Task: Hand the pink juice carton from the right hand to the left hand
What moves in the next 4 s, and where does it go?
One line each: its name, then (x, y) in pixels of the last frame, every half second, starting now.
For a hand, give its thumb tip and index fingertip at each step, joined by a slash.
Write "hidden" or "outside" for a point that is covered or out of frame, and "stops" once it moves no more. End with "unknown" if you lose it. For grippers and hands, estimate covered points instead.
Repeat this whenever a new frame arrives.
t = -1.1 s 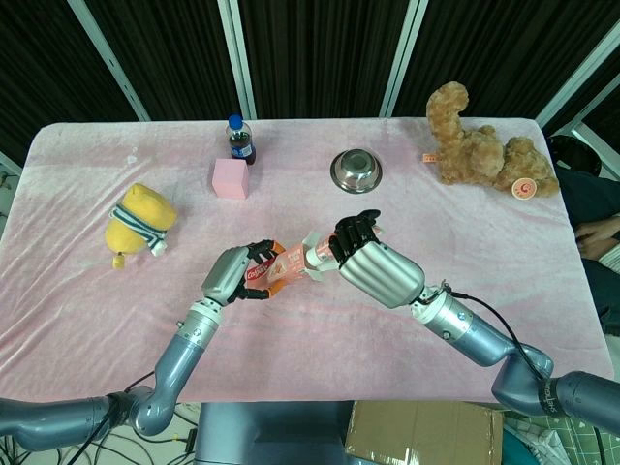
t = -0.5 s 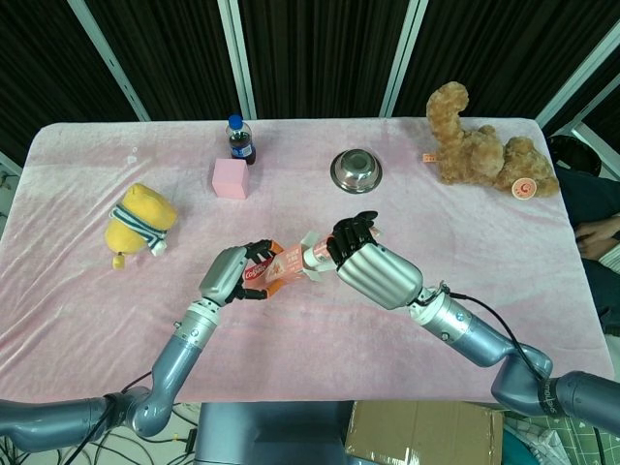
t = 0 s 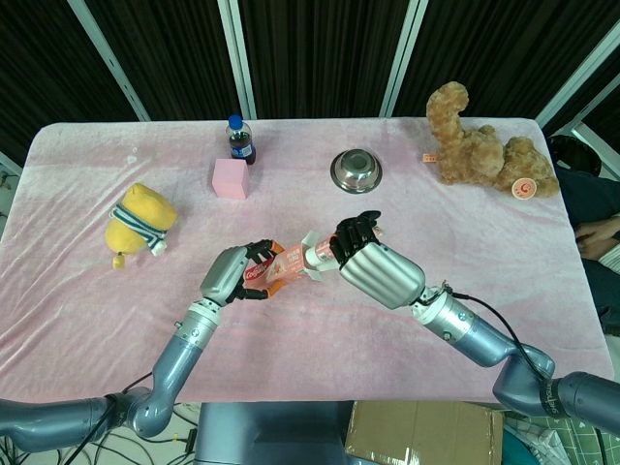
pink Colgate toothpaste carton: (278, 266) (281, 266) (288, 268) (293, 265) (292, 264) (275, 262) (234, 271) (231, 277) (231, 277)
left robot hand: (284, 282)/(284, 252) (287, 281)/(287, 251) (292, 284)/(293, 254) (297, 279)/(297, 248) (298, 276)/(299, 246) (273, 276)/(277, 247) (224, 283)/(231, 257) (212, 294)/(220, 246) (206, 296)/(214, 238)
right robot hand: (345, 255)/(336, 245) (339, 259)/(332, 250) (337, 262)/(329, 253) (337, 263)/(327, 253) (335, 260)/(305, 232) (365, 251)/(324, 213) (392, 244)/(348, 202) (425, 249)/(385, 205) (465, 262)/(429, 213)

